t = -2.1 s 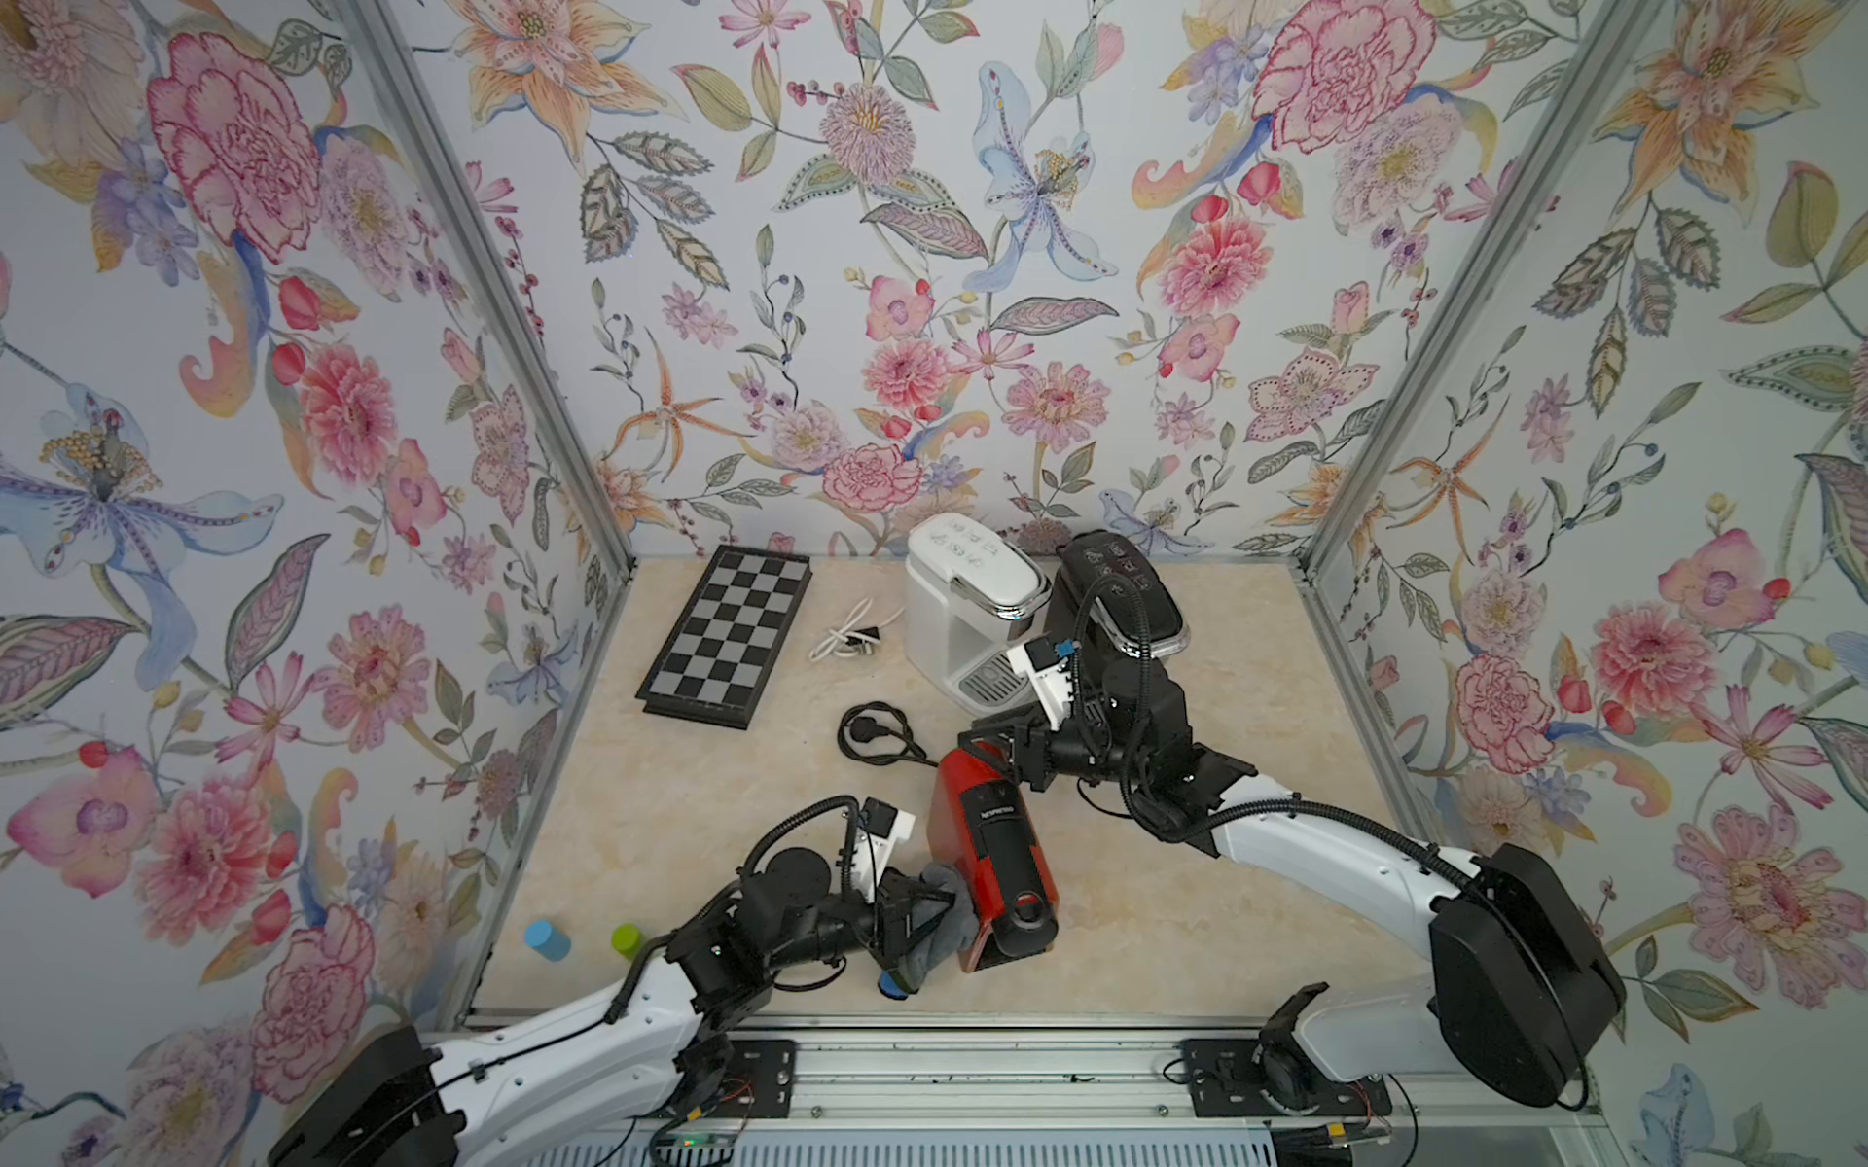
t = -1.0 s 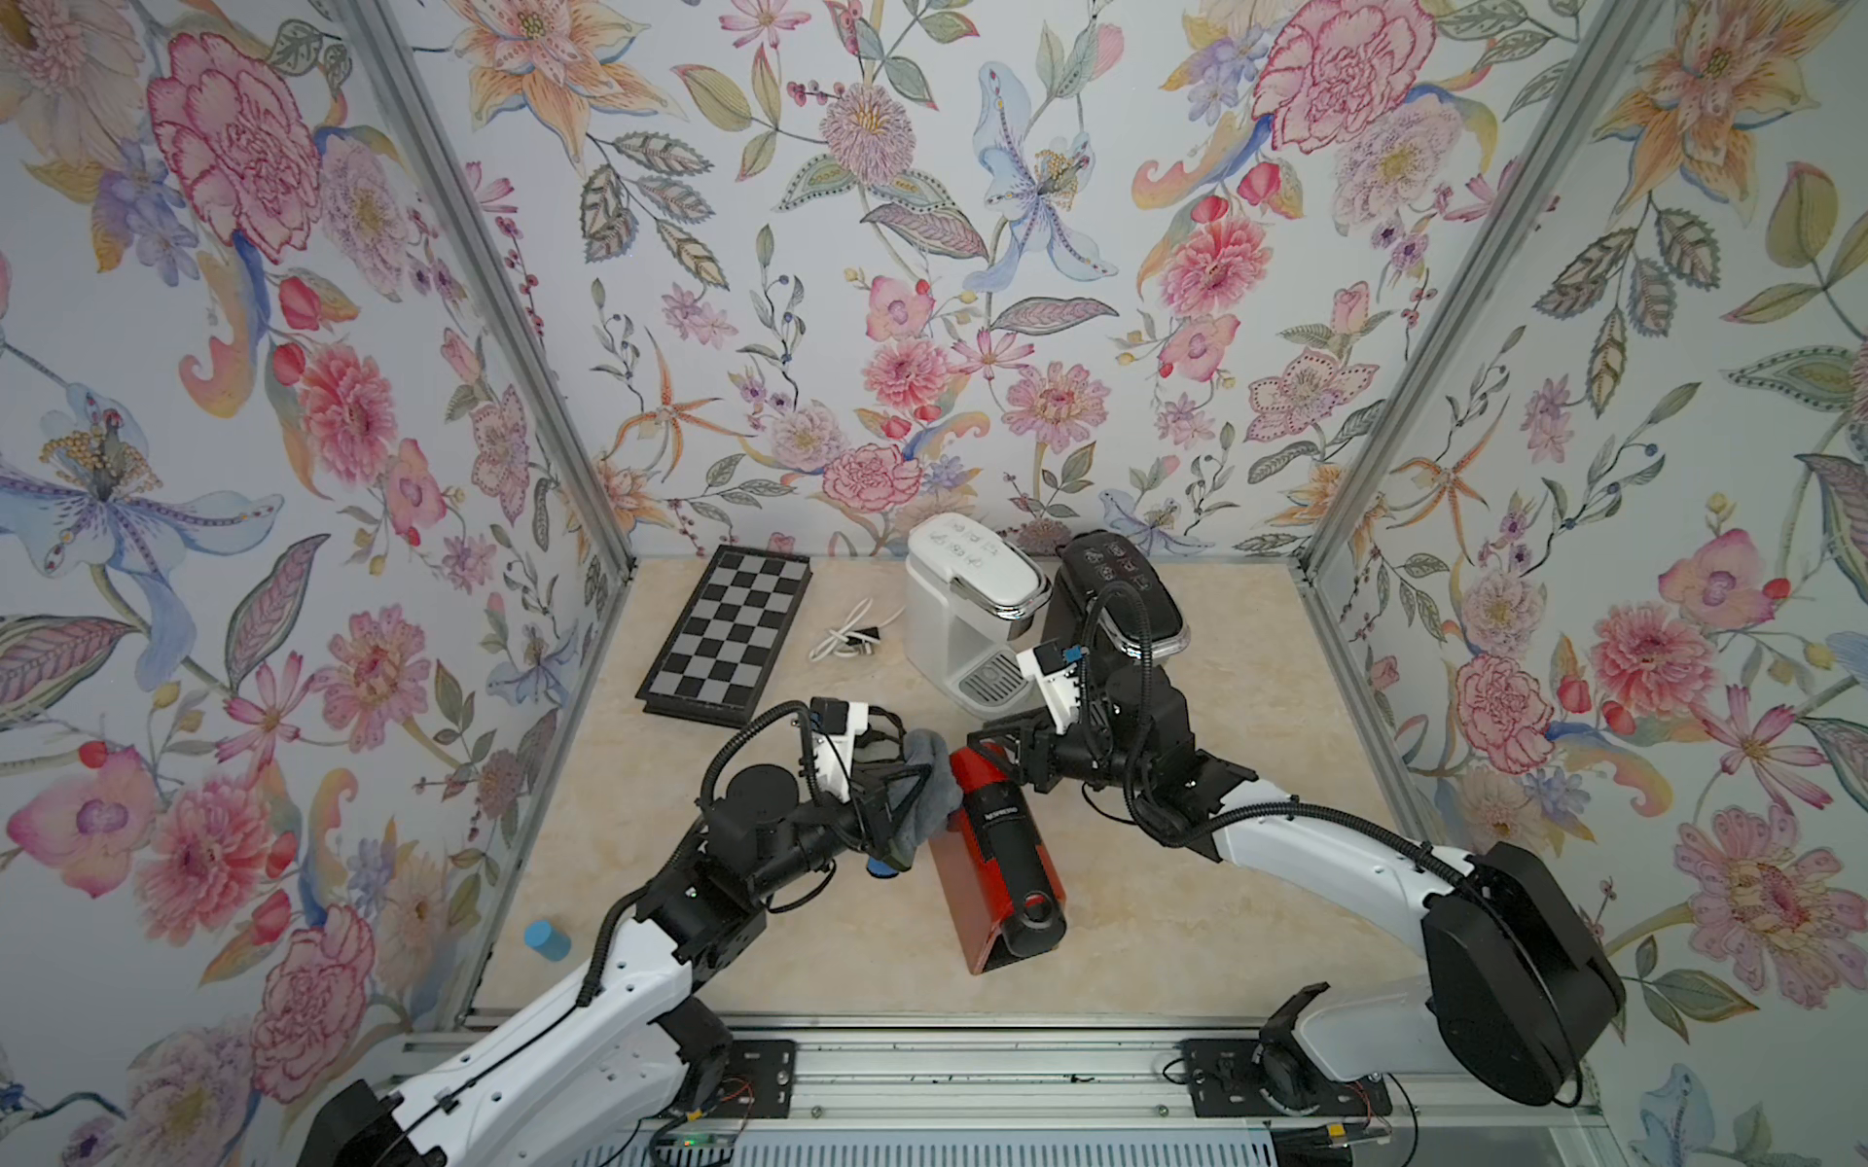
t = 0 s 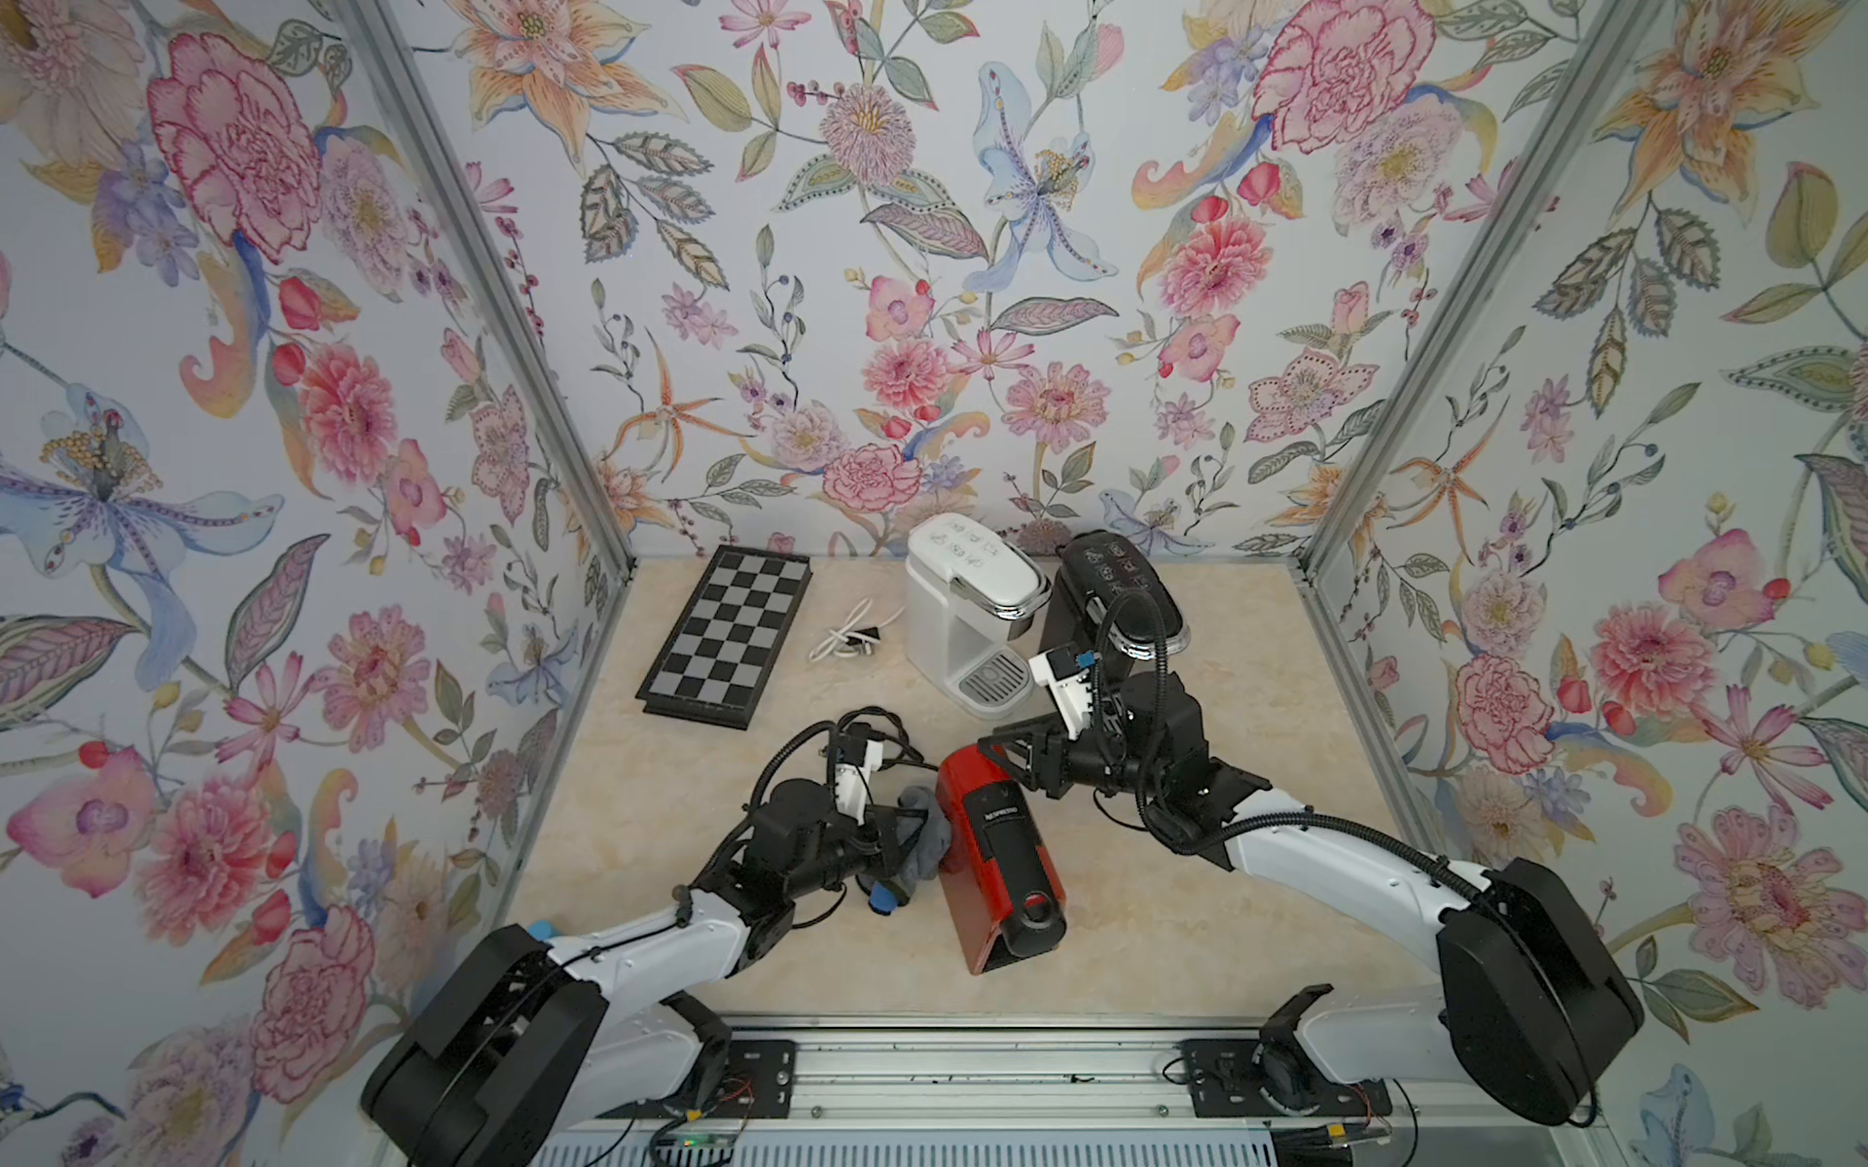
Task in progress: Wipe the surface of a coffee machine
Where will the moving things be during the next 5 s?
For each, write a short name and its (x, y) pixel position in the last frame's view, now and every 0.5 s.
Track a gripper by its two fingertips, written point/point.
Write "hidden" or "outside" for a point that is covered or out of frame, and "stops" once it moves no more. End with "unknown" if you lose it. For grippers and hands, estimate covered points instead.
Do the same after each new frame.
grey and blue cloth: (911, 846) (962, 917) (1026, 1001) (1058, 995) (1025, 969) (978, 936) (979, 866) (978, 807) (986, 812) (1005, 863) (936, 869)
red coffee machine: (998, 855) (1018, 855) (1027, 849) (1041, 851) (1045, 856) (1050, 858) (1062, 835) (1051, 821) (1050, 819) (1061, 817) (1007, 812)
robot's left gripper: (931, 818)/(933, 818) (989, 890)/(992, 892) (1057, 973)/(1059, 976) (1098, 941)/(1101, 943) (1008, 904)/(1012, 905) (978, 856)/(982, 856) (1004, 803)/(1008, 803) (1014, 727)/(1018, 727) (977, 816)/(980, 817) (1015, 855)/(1018, 857) (946, 847)/(949, 848)
robot's right gripper: (979, 746)/(992, 736) (993, 744)/(1006, 735) (1074, 780)/(1089, 779) (1075, 805)/(1090, 805) (1048, 796)/(1064, 797) (1064, 804)/(1081, 808) (1099, 827)/(1119, 833) (1088, 842)/(1107, 848) (1088, 837)/(1106, 844) (1085, 841)/(1102, 849) (1043, 841)/(1060, 845)

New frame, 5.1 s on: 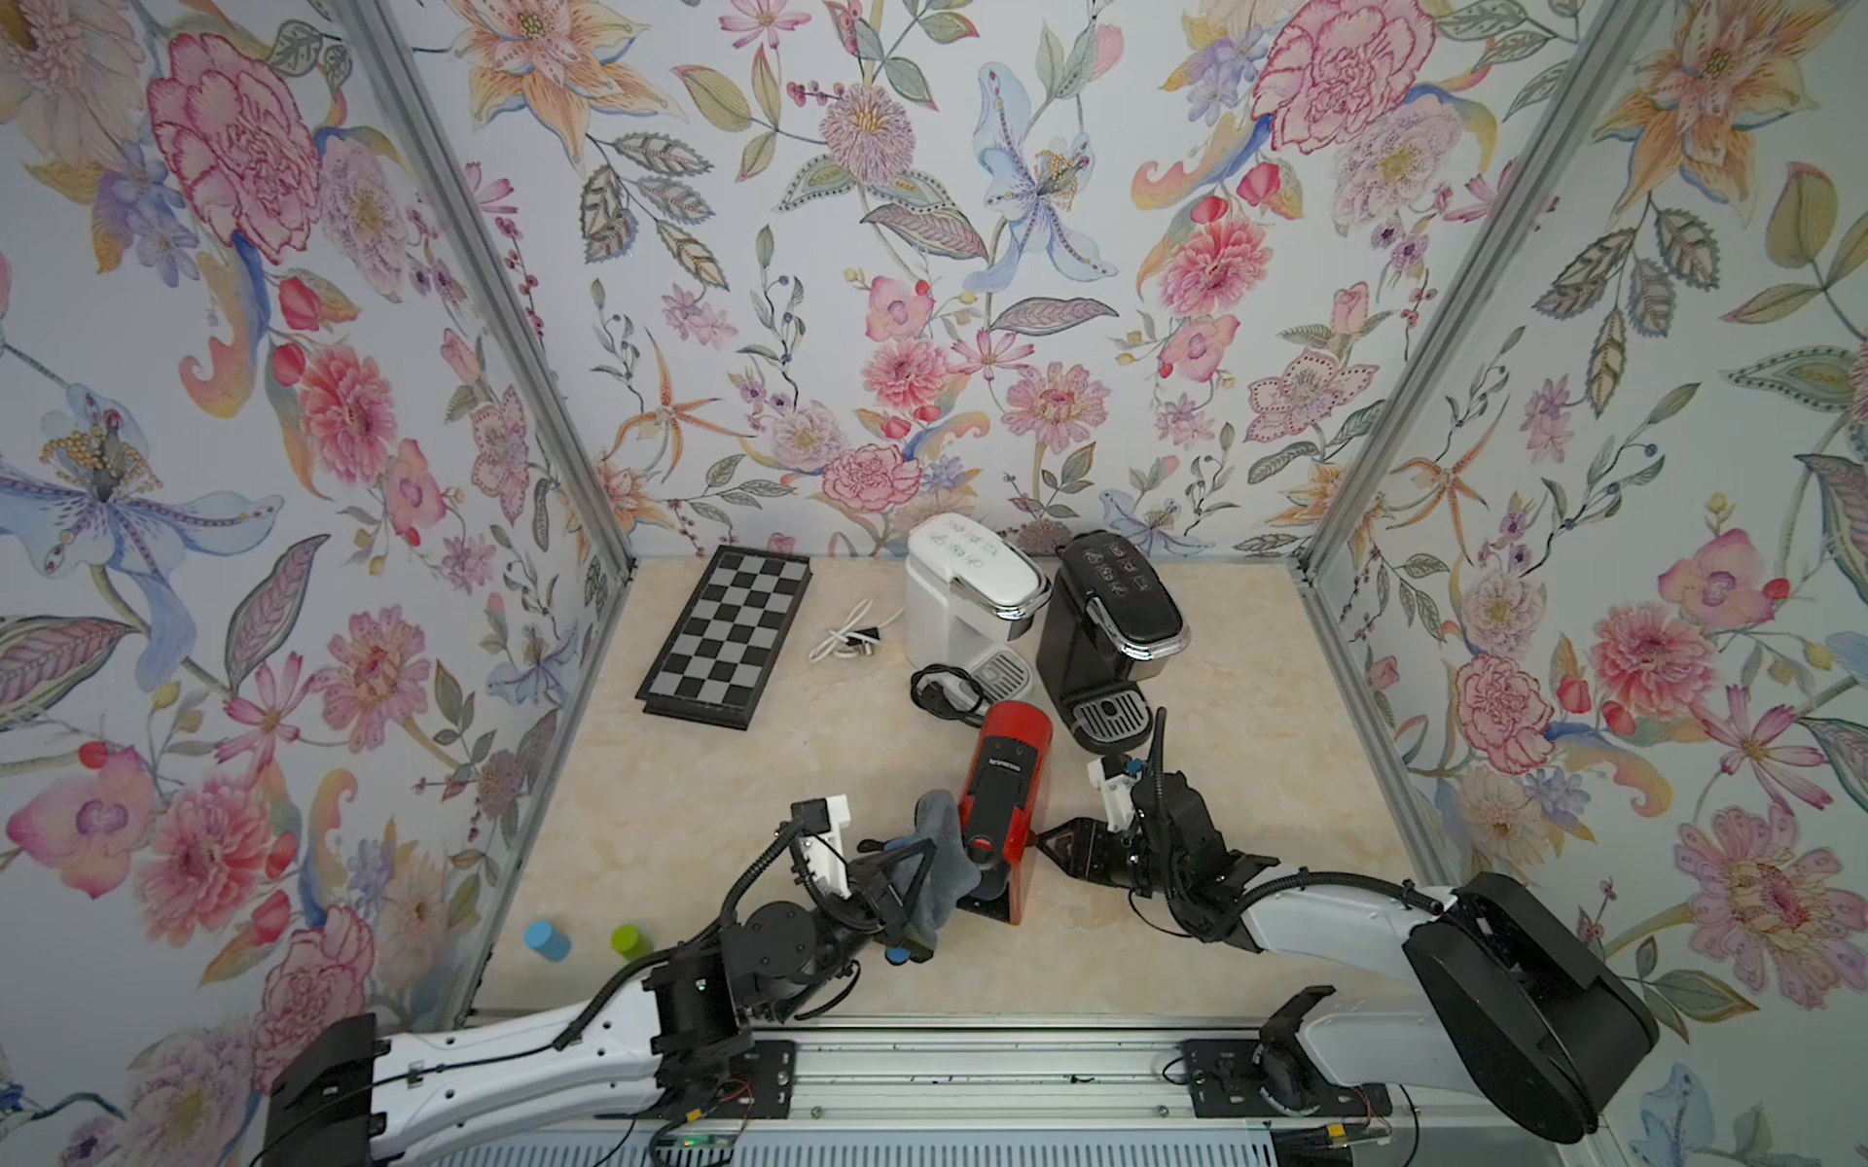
grey and blue cloth: (925, 869) (941, 932) (947, 934) (940, 918) (940, 905) (945, 896) (942, 895) (935, 881) (951, 881) (954, 882) (921, 884)
red coffee machine: (998, 811) (993, 810) (986, 804) (982, 797) (983, 791) (987, 784) (989, 779) (990, 779) (996, 772) stops
robot's left gripper: (931, 845)/(934, 845) (959, 907)/(963, 908) (960, 870)/(963, 871) (946, 841)/(950, 842) (943, 840)/(947, 841) (958, 836)/(962, 837) (946, 837)/(950, 837) (929, 826)/(932, 827) (960, 822)/(963, 822) (966, 819)/(970, 818) (922, 835)/(927, 835)
robot's right gripper: (1036, 840)/(1053, 845) (1031, 839)/(1048, 844) (1021, 840)/(1037, 843) (1015, 832)/(1030, 834) (1012, 838)/(1027, 841) (1011, 836)/(1026, 839) (1017, 829)/(1031, 832) (1017, 828)/(1032, 831) (1020, 821)/(1034, 824) (1027, 813)/(1041, 817) (1047, 792)/(1062, 798)

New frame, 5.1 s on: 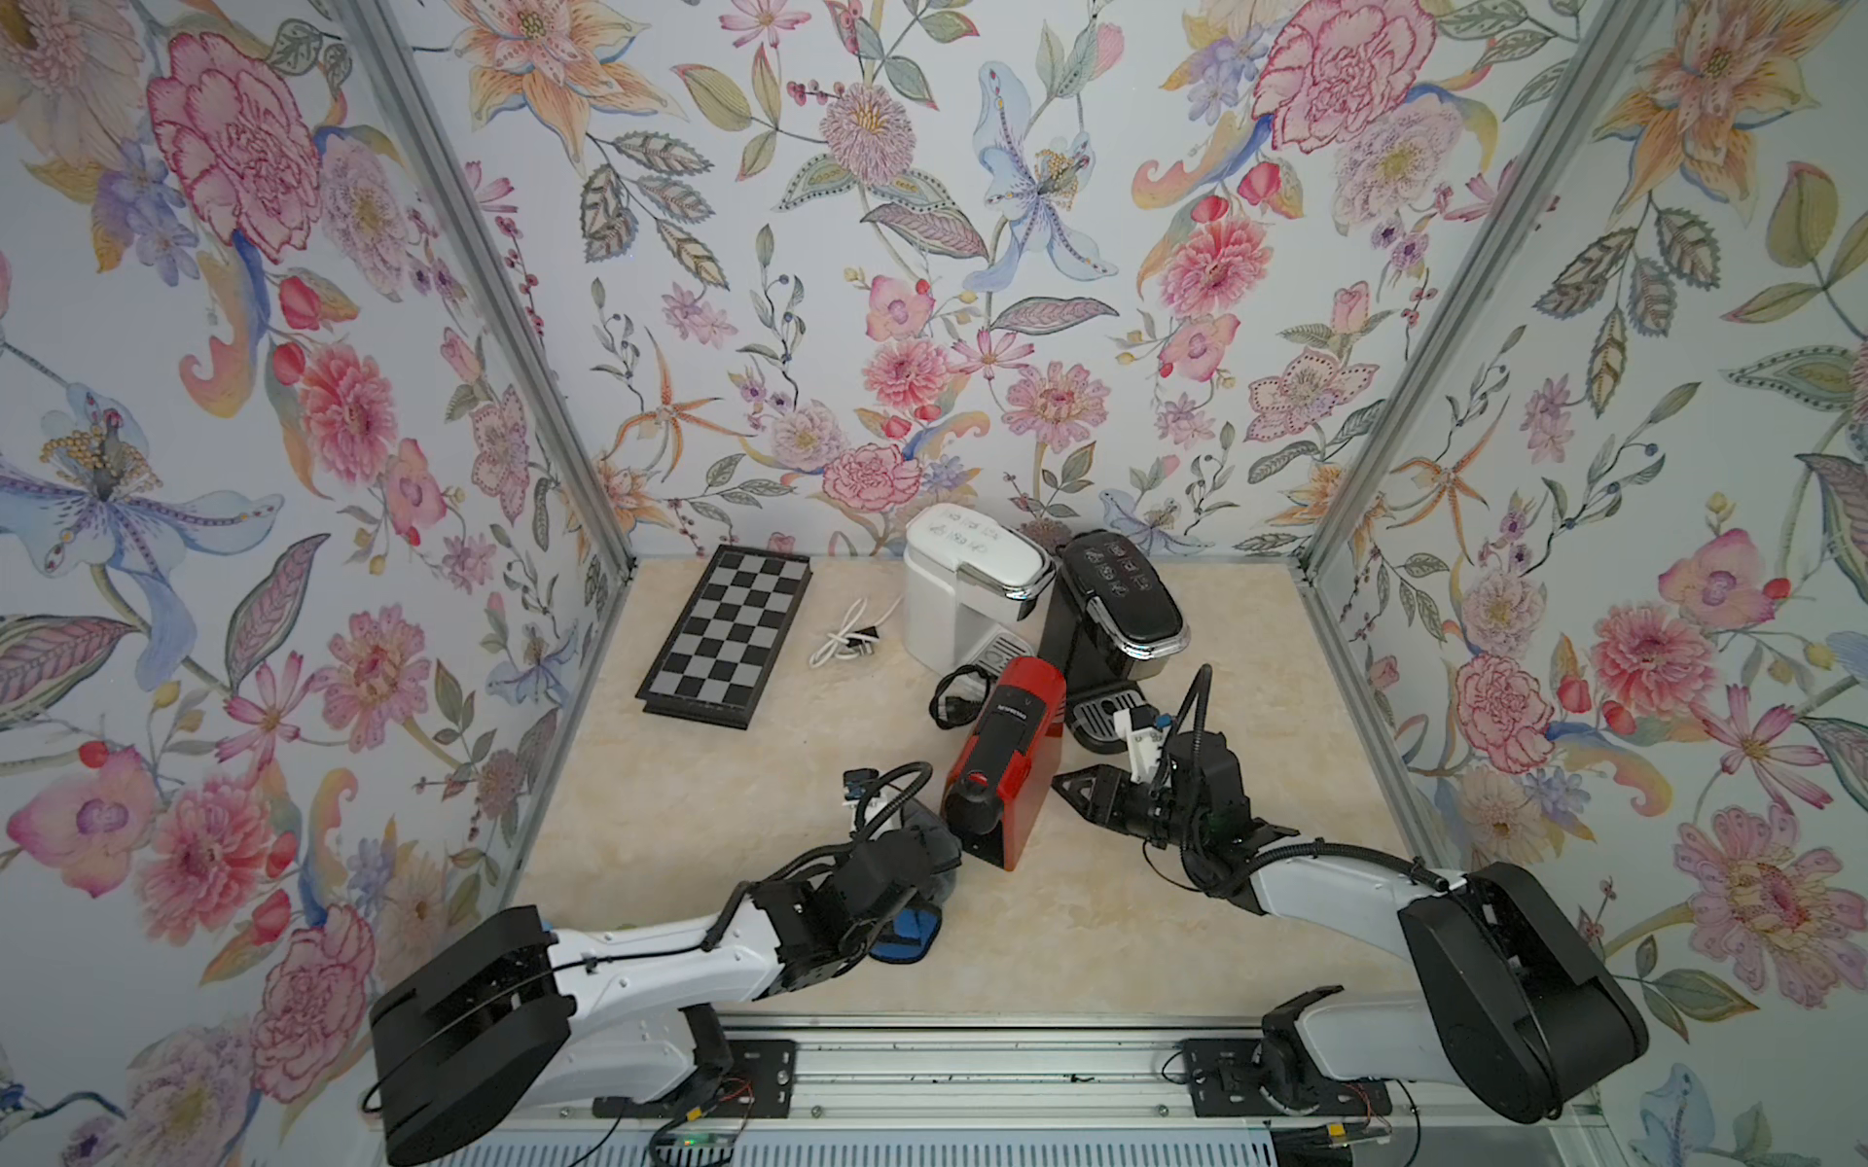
grey and blue cloth: (916, 884) (900, 845) (891, 819) (852, 794) (873, 790) (928, 771) (970, 753) (1016, 753) (1027, 740) (1054, 716) (1101, 659)
red coffee machine: (1004, 761) (991, 759) (959, 750) (900, 722) (863, 701) (849, 691) stops
robot's left gripper: (914, 832)/(918, 832) (880, 796)/(884, 796) (887, 777)/(891, 777) (840, 755)/(845, 754) (861, 751)/(865, 751) (931, 736)/(936, 736) (967, 711)/(971, 711) (1019, 700)/(1022, 700) (1037, 703)/(1040, 704) (1014, 699)/(1032, 702) (973, 699)/(1013, 703)
robot's right gripper: (1053, 782)/(1068, 788) (1050, 758)/(1068, 765) (995, 789)/(1014, 796) (931, 771)/(949, 776) (898, 754)/(916, 758) (915, 738)/(934, 740) (1028, 731)/(1053, 729) (1032, 734)/(1041, 727) (1032, 718)/(1031, 714) (1042, 710)/(1042, 710) (1120, 591)/(1123, 591)

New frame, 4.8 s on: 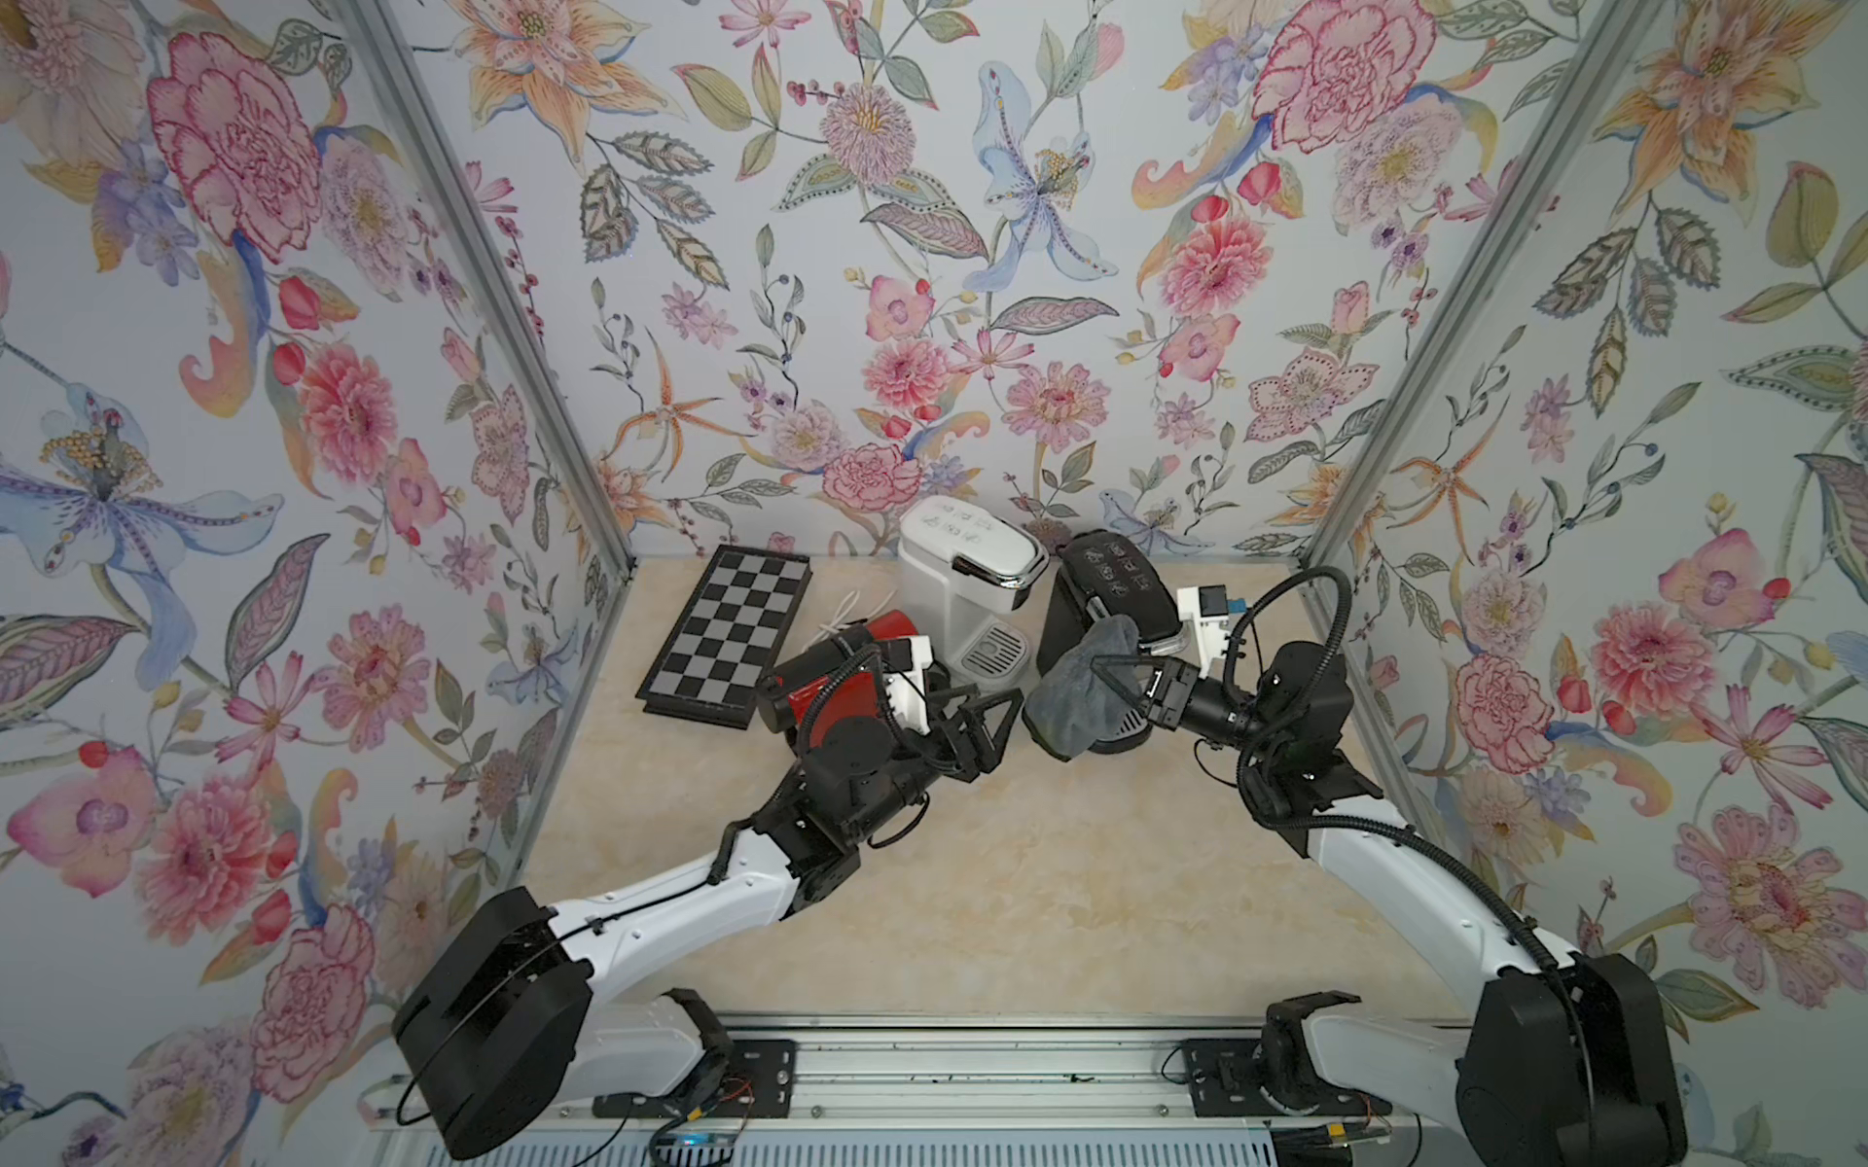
grey and blue cloth: (1086, 691) (1124, 610) (1117, 585) (1108, 555) (1132, 584) (1154, 582) (1146, 559) (1163, 575) hidden hidden hidden
black coffee machine: (1109, 639) (1109, 639) (1109, 639) (1109, 639) (1109, 639) (1109, 639) (1107, 639) (1109, 639) (1109, 641) (1103, 657) (1088, 718)
robot's left gripper: (979, 689)/(1019, 694) (969, 719)/(1009, 723) (984, 738)/(1023, 742) (986, 743)/(1024, 746) (991, 743)/(1030, 746) (1006, 739)/(1045, 743) (1031, 727)/(1072, 732) (1056, 712)/(1098, 718) (1061, 718)/(1103, 724) (1050, 730)/(1091, 735) (1030, 737)/(1071, 742)
robot's right gripper: (1092, 663)/(1093, 663) (1130, 585)/(1134, 585) (1118, 561)/(1122, 562) (1107, 538)/(1111, 538) (1147, 580)/(1152, 581) (1159, 561)/(1165, 562) (1156, 553)/(1162, 555) (1142, 561)/(1144, 565) (1103, 561)/(1103, 564) (1084, 594)/(1084, 598) (1069, 652)/(1071, 654)

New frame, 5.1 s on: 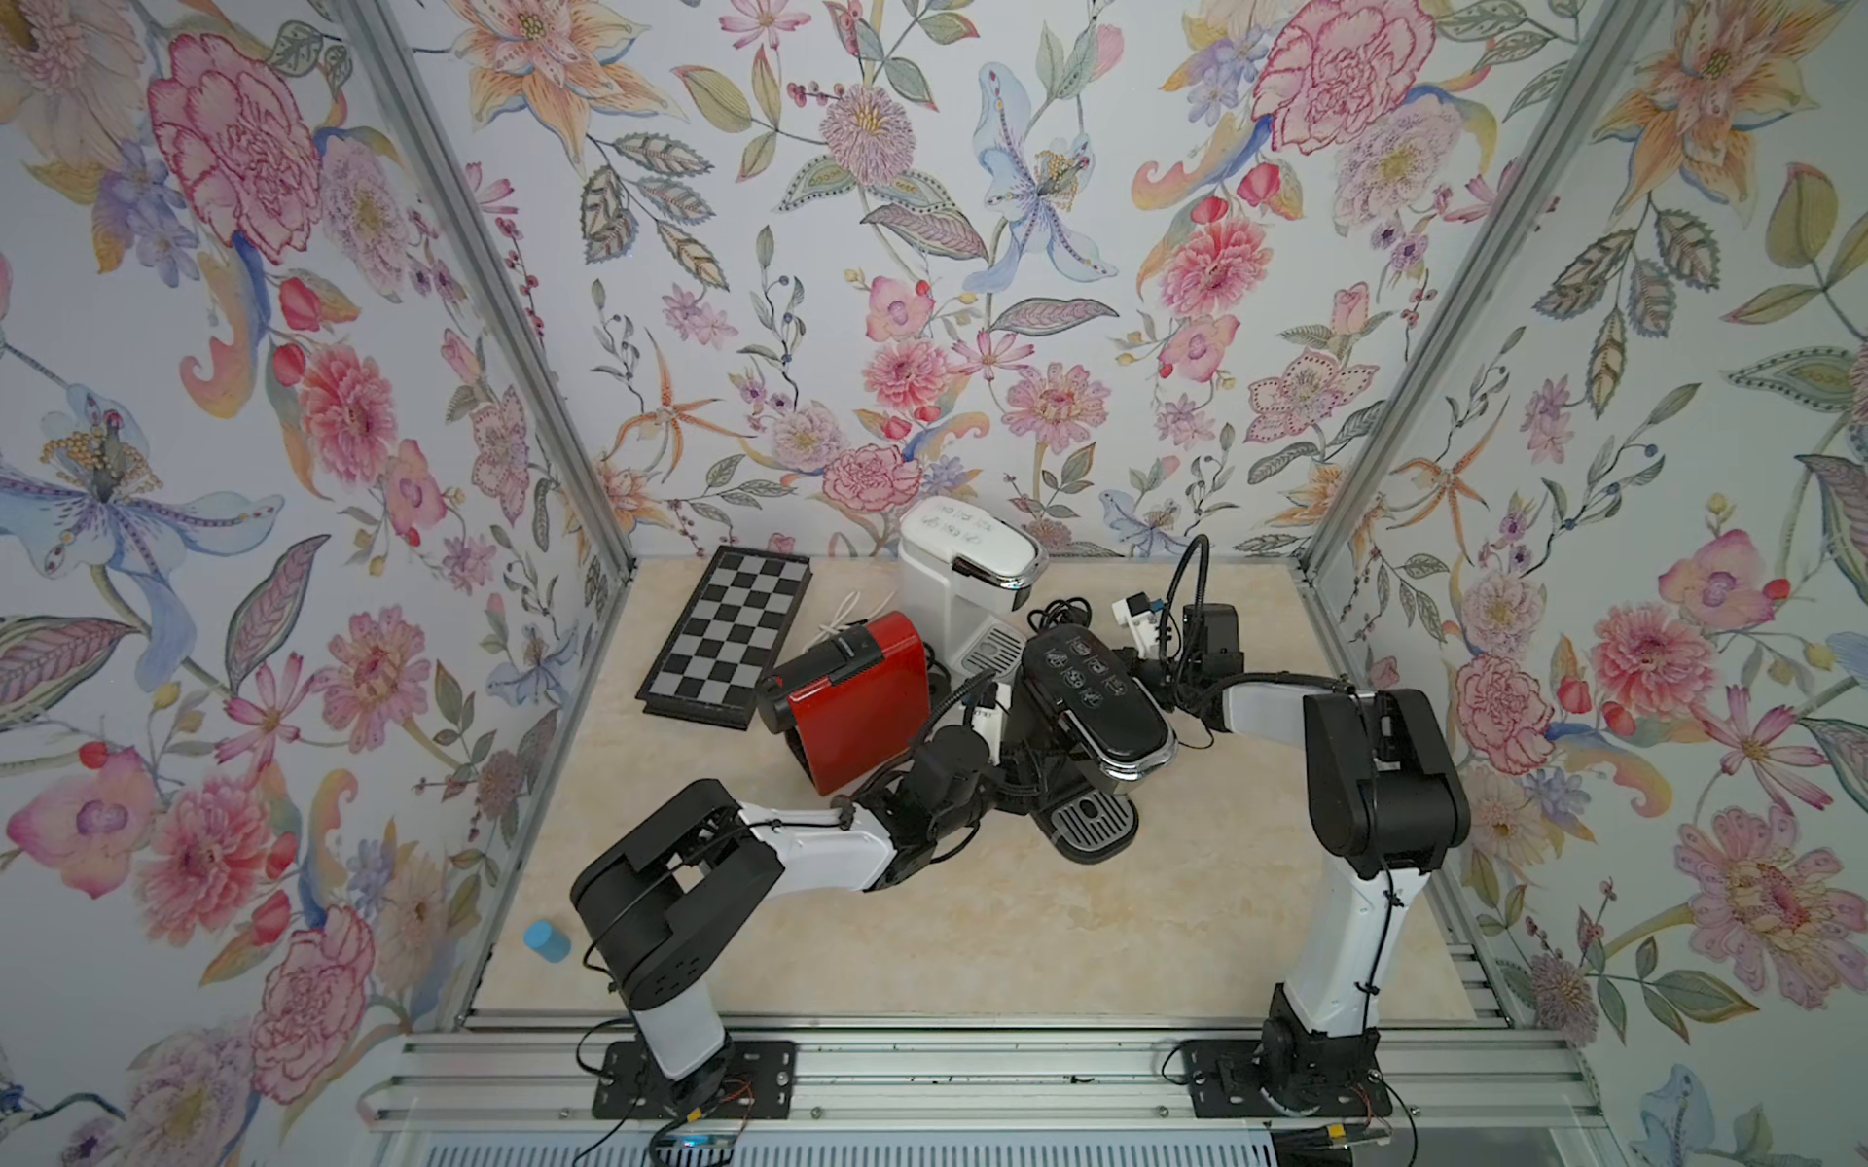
grey and blue cloth: hidden (1133, 705) (1135, 700) (1127, 745) (1094, 811) (1056, 857) (1045, 854) (1045, 850) (1080, 808) (1105, 787) (1096, 803)
robot's left gripper: (1022, 745)/(1063, 751) (1011, 754)/(1054, 759) (1006, 758)/(1049, 763) (1003, 759)/(1047, 764) (993, 754)/(1037, 757) (987, 765)/(1029, 769) stops
robot's right gripper: (1066, 673)/(1068, 675) (1095, 689)/(1099, 691) (1127, 684)/(1131, 686) (1107, 756)/(1111, 759) (1087, 809)/(1092, 810) (1073, 812)/(1078, 813) (1058, 826)/(1063, 827) (1060, 811)/(1064, 812) (1101, 768)/(1104, 769) (1124, 716)/(1127, 716) (1109, 767)/(1112, 767)

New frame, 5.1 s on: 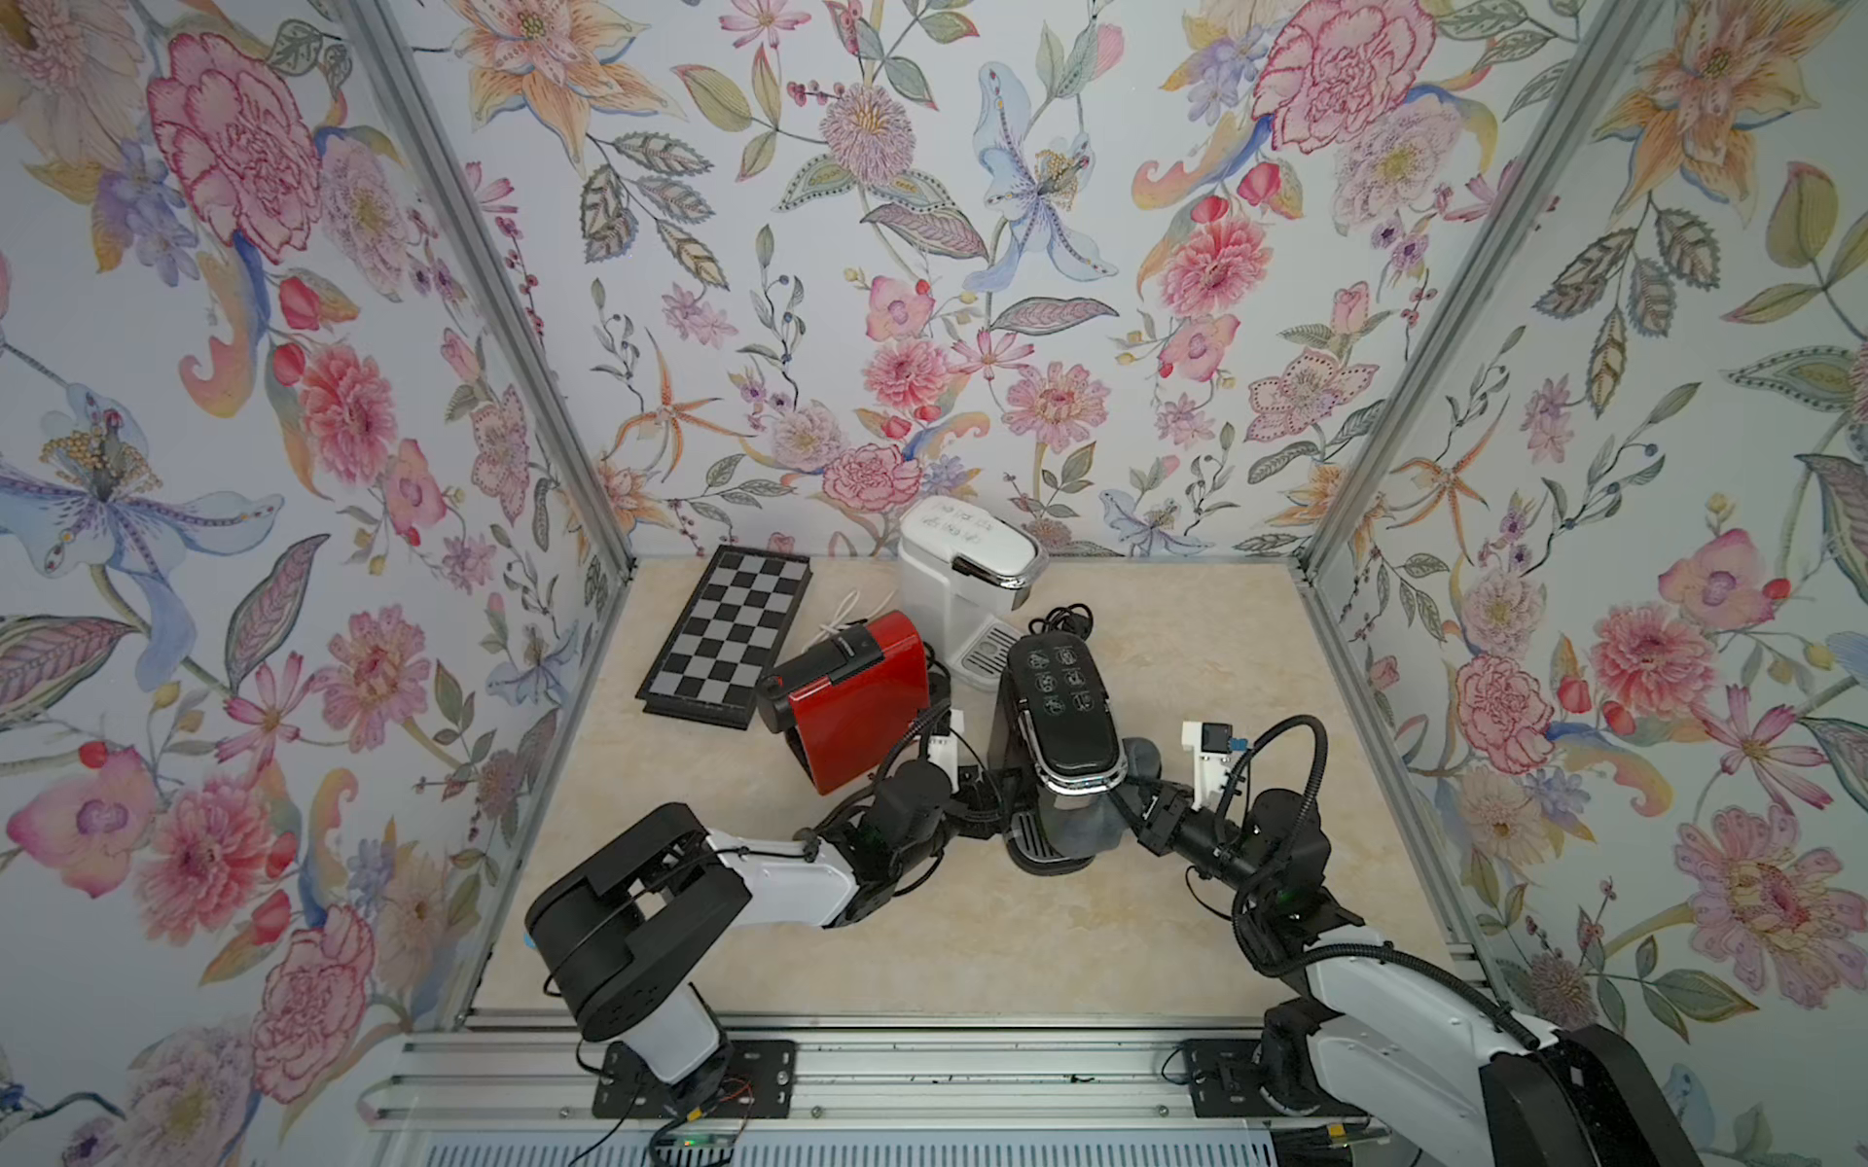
grey and blue cloth: (1094, 805) (1079, 822) (1089, 836) (1084, 855) (1074, 869) (1008, 849) (993, 798) (989, 778) (1011, 805) (1051, 829) (1054, 829)
robot's left gripper: (980, 771)/(1022, 774) (995, 799)/(1036, 808) (1060, 844)/(1099, 883) (1088, 832)/(1126, 874) (1085, 851)/(1091, 858) (983, 811)/(991, 815) (982, 766)/(990, 770) (1005, 755)/(1013, 759) (1030, 800)/(1036, 804) (1075, 802)/(1081, 805) (1070, 798)/(1076, 802)
robot's right gripper: (1102, 776)/(1106, 776) (1081, 796)/(1084, 795) (1103, 819)/(1105, 819) (1084, 837)/(1084, 835) (1081, 829)/(1081, 824) (1097, 812)/(1109, 807) (1092, 810)/(1104, 807) (1092, 810)/(1105, 806) (1100, 800)/(1115, 800) (1124, 783)/(1140, 789) (1122, 780)/(1138, 786)

